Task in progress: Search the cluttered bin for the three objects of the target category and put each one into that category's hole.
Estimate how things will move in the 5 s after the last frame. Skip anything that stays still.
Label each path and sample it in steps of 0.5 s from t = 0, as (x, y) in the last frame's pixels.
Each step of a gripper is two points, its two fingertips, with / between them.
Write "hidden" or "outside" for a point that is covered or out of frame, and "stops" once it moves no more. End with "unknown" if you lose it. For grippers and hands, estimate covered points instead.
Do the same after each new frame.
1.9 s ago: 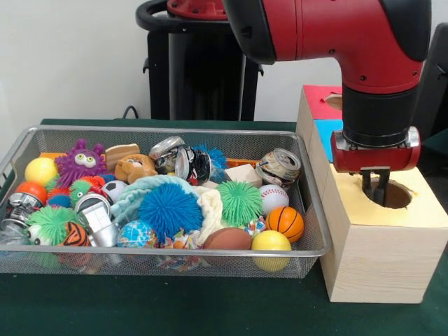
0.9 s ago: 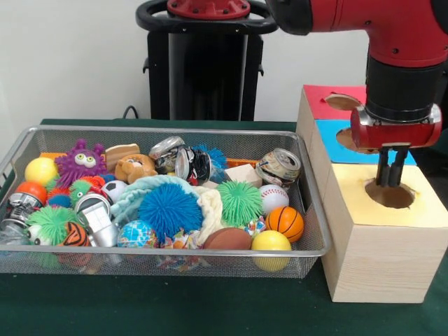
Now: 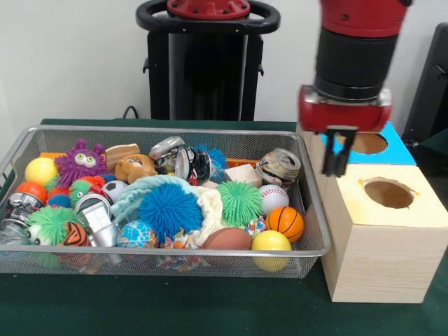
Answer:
gripper: (334, 174)/(334, 174) (248, 194)/(248, 194) (201, 226)/(201, 226) (217, 235)/(187, 230) (210, 218)/(180, 213) (212, 208)/(183, 203) (225, 202)/(197, 198) (247, 213)/(220, 211) (259, 231)/(232, 229) stops

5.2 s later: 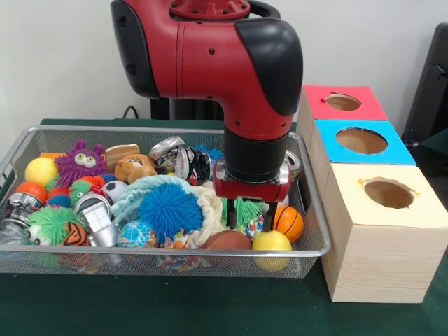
yellow ball: (272, 251) (274, 248) (286, 251) stops
gripper: (258, 229)/(232, 227) (259, 224)/(233, 223) (258, 219)/(233, 217) (260, 231)/(235, 230) (263, 236)/(238, 235) (262, 235)/(237, 235) (261, 236)/(236, 235) (257, 236)/(243, 236) (251, 228)/(251, 228) (252, 217)/(252, 217) (252, 217)/(252, 217)

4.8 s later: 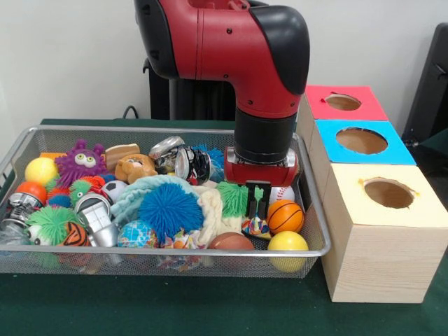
gripper: (252, 217)/(252, 217) (252, 216)/(252, 216) (252, 214)/(252, 214) (253, 195)/(253, 195) (247, 156)/(247, 156) (234, 138)/(234, 138) (213, 136)/(213, 136) (209, 129)/(209, 129) (212, 117)/(212, 117) (205, 110)/(205, 110) (194, 106)/(194, 106)

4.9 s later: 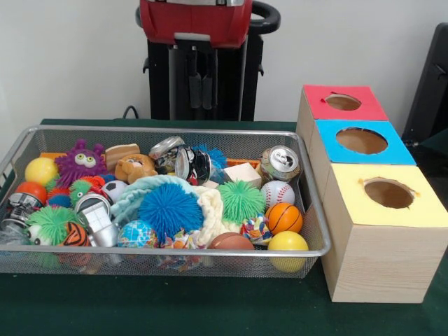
gripper: (194, 106)/(194, 106) (185, 109)/(185, 109) (193, 112)/(193, 112) (220, 124)/(183, 122) (234, 155)/(200, 152) (240, 196)/(209, 195) (240, 225)/(212, 224) (243, 227)/(217, 227) (244, 227)/(218, 226) (245, 227)/(219, 226) (249, 229)/(223, 229)

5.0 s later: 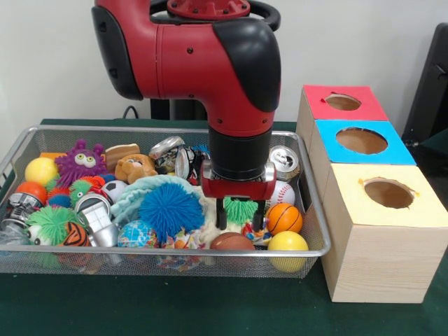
multicolored candy wrapper: (257, 233) (257, 233) (257, 232) (256, 230) (255, 228) (253, 224) (250, 216) (248, 195) (247, 168) (246, 143) (232, 123)
cream knitted cloth: (214, 217) (214, 217) (214, 217) (214, 216) (214, 216) (214, 216) (213, 215) (211, 210) (210, 203) (213, 194) (211, 185)
green spiky ball: (242, 203) (243, 204) (244, 207) (245, 210) (246, 212) (245, 211) (245, 211) (243, 212) (241, 210) stops
gripper: (248, 228)/(222, 228) (253, 230)/(227, 230) (256, 229)/(230, 229) (264, 235)/(239, 236) (261, 238)/(243, 239) (252, 235)/(249, 235) (242, 224)/(239, 225) (233, 203)/(228, 203) (231, 173)/(226, 173) (229, 151)/(225, 151) (223, 124)/(218, 124)

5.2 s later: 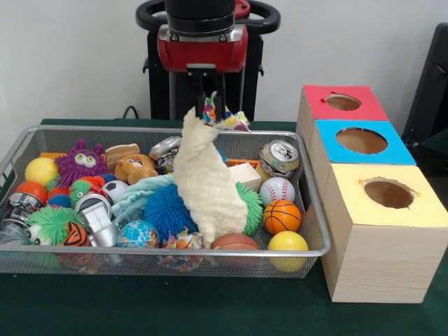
multicolored candy wrapper: (224, 116) (182, 129) (173, 157) (170, 158) (170, 157) (167, 151) (165, 146) (165, 146) (166, 147) (165, 150) (157, 149)
cream knitted cloth: (208, 182) (198, 188) (198, 194) stops
gripper: (206, 117)/(202, 117) (168, 132)/(165, 132) (162, 163)/(159, 163) (162, 167)/(159, 167) (164, 165)/(149, 165) (156, 162)/(132, 161) (159, 155)/(135, 154) (172, 155)/(149, 155) (194, 149)/(171, 149) (198, 145)/(176, 144) (178, 147)/(155, 145)

